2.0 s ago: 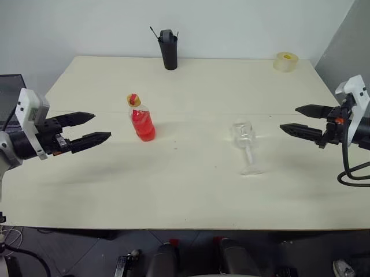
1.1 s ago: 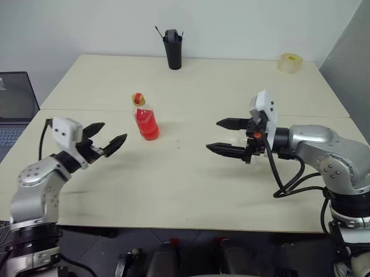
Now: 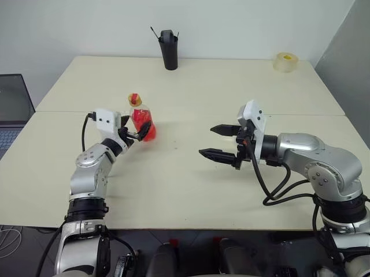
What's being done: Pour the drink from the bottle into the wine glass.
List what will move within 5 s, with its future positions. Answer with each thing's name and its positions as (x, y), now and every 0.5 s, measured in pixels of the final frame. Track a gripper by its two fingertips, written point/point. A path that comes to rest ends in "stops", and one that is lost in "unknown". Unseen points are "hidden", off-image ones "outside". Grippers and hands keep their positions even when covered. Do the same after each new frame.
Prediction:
plastic bottle of red drink: (142, 119) (140, 116) (151, 120) (168, 132) (191, 134) (198, 133) (207, 137) (217, 142) (221, 143) (221, 136) (225, 133)
yellow bottle cap with red tape: (135, 99) (129, 94) (145, 98) (167, 108) (195, 109) (200, 108) (208, 112) (217, 116) (223, 118) (222, 115) (228, 109)
left gripper: (129, 116)/(151, 121) (132, 108)/(154, 112) (149, 111)/(168, 118) (175, 122)/(186, 135) (201, 128)/(209, 141) (206, 127)/(215, 140) (217, 131)/(225, 144) (228, 136)/(236, 149) (233, 137)/(240, 150) (231, 128)/(238, 141) (234, 127)/(242, 139)
right gripper: (210, 129)/(198, 151) (211, 129)/(199, 151) (214, 120)/(201, 142) (220, 98)/(203, 120) (206, 99)/(186, 116) (201, 100)/(191, 107) (202, 101)/(197, 114) (203, 101)/(203, 121) (216, 93)/(202, 124) (241, 92)/(214, 109) (243, 113)/(214, 124)

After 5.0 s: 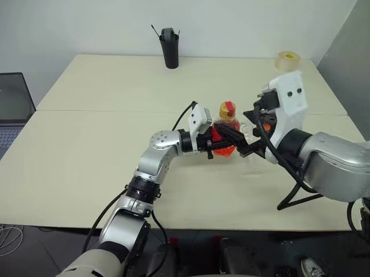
plastic bottle of red drink: (225, 133) (224, 134) (221, 137) (221, 138) (221, 149) (223, 159) (230, 154) (232, 152) (233, 151) (231, 149) (230, 148)
yellow bottle cap with red tape: (228, 109) (227, 110) (224, 113) (224, 115) (224, 129) (227, 143) (235, 136) (237, 135) (238, 131) (236, 130) (234, 129)
left gripper: (234, 127)/(242, 139) (233, 128)/(240, 140) (231, 130)/(238, 143) (231, 131)/(238, 144) (231, 142)/(238, 155) (233, 152)/(239, 166) (241, 148)/(248, 162) (242, 148)/(249, 162) (243, 145)/(250, 159) (241, 144)/(248, 158) (240, 143)/(247, 156)
right gripper: (243, 113)/(214, 124) (243, 107)/(213, 117) (240, 105)/(212, 115) (229, 109)/(216, 115) (223, 119)/(218, 133) (221, 133)/(224, 148) (218, 131)/(225, 164) (228, 112)/(224, 147) (227, 104)/(212, 132) (242, 109)/(226, 135) (260, 116)/(246, 142)

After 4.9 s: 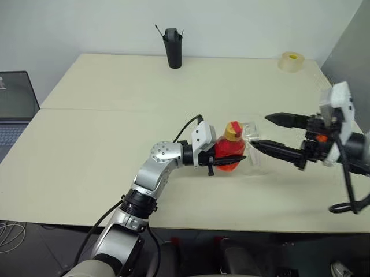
right gripper: (264, 117)/(249, 143) (236, 110)/(222, 138) (227, 108)/(213, 132) (234, 110)/(220, 132) (243, 114)/(230, 136) (243, 115)/(230, 136) (234, 109)/(220, 130) (239, 114)/(227, 136) (243, 119)/(232, 142) (240, 118)/(230, 137) (237, 117)/(228, 133)

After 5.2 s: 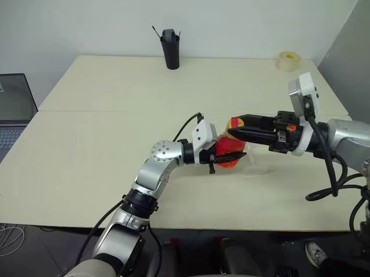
plastic bottle of red drink: (230, 145) (230, 147) (230, 150) (229, 150) (227, 148) (225, 147) (171, 120) (129, 118) (127, 123) (126, 126) (124, 128)
yellow bottle cap with red tape: (235, 126) (259, 116) (287, 106) (304, 132) (303, 148) (302, 163) hidden hidden hidden hidden hidden
left gripper: (240, 140)/(247, 153) (240, 142)/(247, 155) (240, 144)/(246, 158) (238, 145)/(244, 158) (236, 142)/(243, 156) (234, 140)/(241, 154) (168, 114)/(184, 119) (120, 112)/(139, 113) (117, 116)/(139, 117) (113, 125)/(140, 126) (111, 138)/(138, 139)
right gripper: (236, 117)/(227, 131) (259, 110)/(250, 121) (288, 102)/(277, 110) (309, 127)/(296, 130) (317, 137)/(299, 135) (324, 147)/(301, 139) (228, 132)/(210, 152) (214, 121)/(190, 141) (212, 122)/(187, 144) (217, 122)/(192, 144) (225, 123)/(201, 143)

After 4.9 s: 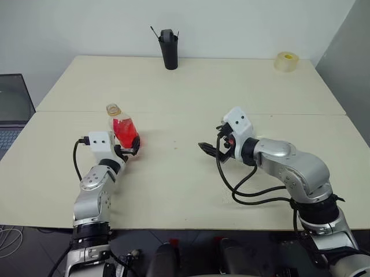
clear wine glass: (247, 147) (247, 147) (247, 147) (247, 147) (247, 147) (247, 147) (256, 141) (202, 91) (195, 100) (190, 111) (185, 123)
left gripper: (111, 134)/(138, 136) (112, 151)/(137, 151) (163, 139)/(182, 156) (182, 144)/(195, 167) (189, 147)/(204, 169) (193, 145)/(209, 167) (191, 146)/(208, 167) (160, 137)/(179, 154) (148, 136)/(168, 151) (144, 135)/(165, 150) (140, 134)/(162, 149)
right gripper: (222, 122)/(198, 144) (238, 124)/(216, 141) (265, 127)/(246, 136) (265, 132)/(249, 140) (258, 141)/(245, 151) (250, 147)/(241, 156) (256, 141)/(252, 147) (202, 99)/(194, 100) (197, 108)/(186, 109) (193, 119)/(182, 121) (188, 130)/(179, 132)

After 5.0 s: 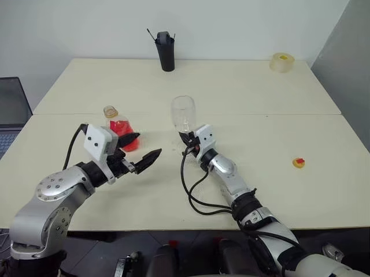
plastic bottle of red drink: (124, 128) (124, 128) (124, 128) (124, 128) (124, 128) (124, 128) (125, 118) (141, 96) (162, 85) (161, 87) (162, 89)
yellow bottle cap with red tape: (298, 163) (298, 163) (298, 163) (299, 163) (301, 163) (302, 164) (304, 165) (307, 167) hidden hidden hidden
left gripper: (140, 134)/(162, 149) (141, 134)/(162, 149) (133, 137)/(155, 150) (119, 138)/(144, 148) (117, 131)/(141, 137) (114, 124)/(139, 127) (119, 112)/(140, 114) (135, 89)/(152, 97) (160, 75)/(170, 91) (164, 75)/(168, 93) (173, 78)/(170, 96)
right gripper: (188, 130)/(179, 132) (188, 134)/(175, 141) (201, 140)/(185, 155) (218, 138)/(205, 159) (209, 119)/(197, 144) (201, 100)/(189, 129) (215, 102)/(202, 129) (239, 117)/(222, 142) (245, 128)/(226, 154) (244, 125)/(225, 150) (243, 126)/(223, 150)

